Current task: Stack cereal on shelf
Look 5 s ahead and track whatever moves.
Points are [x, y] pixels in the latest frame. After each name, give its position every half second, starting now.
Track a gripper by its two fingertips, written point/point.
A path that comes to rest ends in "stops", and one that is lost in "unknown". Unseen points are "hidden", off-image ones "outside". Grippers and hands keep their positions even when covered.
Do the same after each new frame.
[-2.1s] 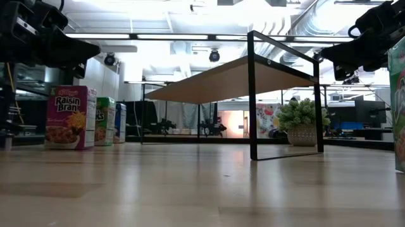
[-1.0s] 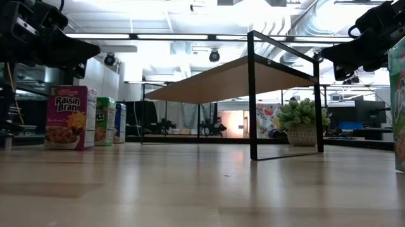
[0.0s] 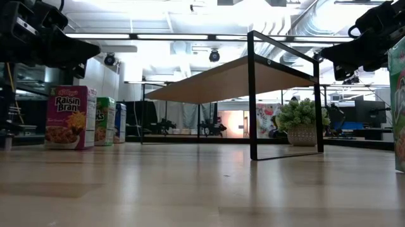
robot's right gripper: [322, 54]/[322, 54] [322, 54]/[322, 54] [322, 54]/[322, 54] [322, 54]/[322, 54] [322, 54]/[322, 54] [322, 54]/[322, 54] [322, 53]/[322, 53] outside outside outside outside/[385, 5]

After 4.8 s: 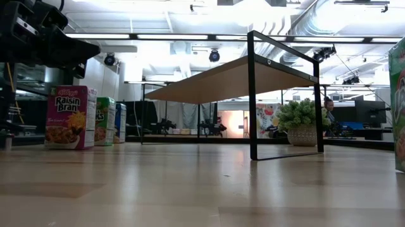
robot's right gripper: outside outside outside outside/[385, 32] outside/[386, 34] outside/[399, 32] outside/[384, 51] outside/[386, 79] outside outside outside

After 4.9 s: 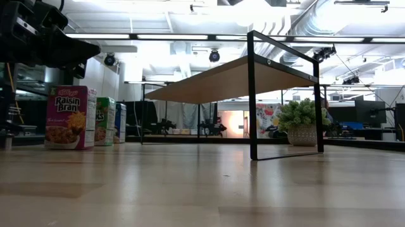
green Apple Jacks cereal box: hidden [261, 16] [303, 44] [296, 42] [290, 40] [289, 40] [280, 44] [276, 47] stops
robot's right gripper: outside [266, 7]/[272, 12] [305, 34]/[312, 37] [294, 30]/[302, 35] [290, 31]/[298, 35] [290, 31]/[298, 36] [286, 30]/[298, 38] [282, 27]/[295, 39] [287, 16]/[300, 33] [300, 8]/[310, 20] [293, 26]/[294, 26]

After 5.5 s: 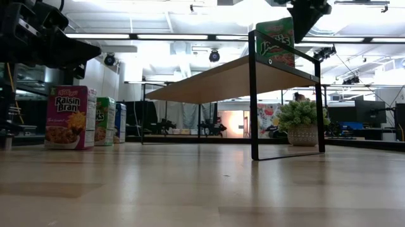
robot's left gripper: [100, 52]/[100, 52] [100, 52]/[100, 52] [100, 52]/[100, 52] [100, 51]/[100, 51] [101, 35]/[101, 35] [117, 45]/[119, 41] [110, 80]/[109, 77] [107, 89]/[98, 91] [106, 97]/[96, 99] [102, 109]/[93, 108] [94, 104]/[90, 103]
robot's right gripper: [296, 44]/[296, 44] [289, 41]/[289, 41] [295, 37]/[295, 37] [308, 11]/[308, 11] outside outside outside outside stops

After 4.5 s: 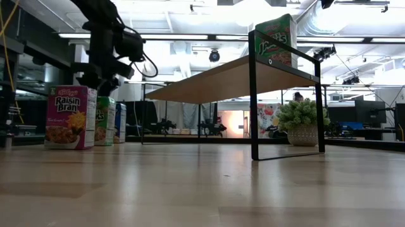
green Apple Jacks cereal box: [100, 121] [97, 115] [130, 51] [188, 35] [222, 34] [233, 34] [233, 37] [235, 39] stops
robot's left gripper: [102, 109]/[93, 108] [94, 104]/[90, 103] [122, 46]/[120, 44] [181, 21]/[177, 20] [220, 23]/[214, 23] [229, 17]/[220, 19] [236, 18]/[226, 19] [238, 12]/[228, 12] [230, 2]/[222, 4] [201, 20]/[201, 19] [203, 50]/[203, 50]

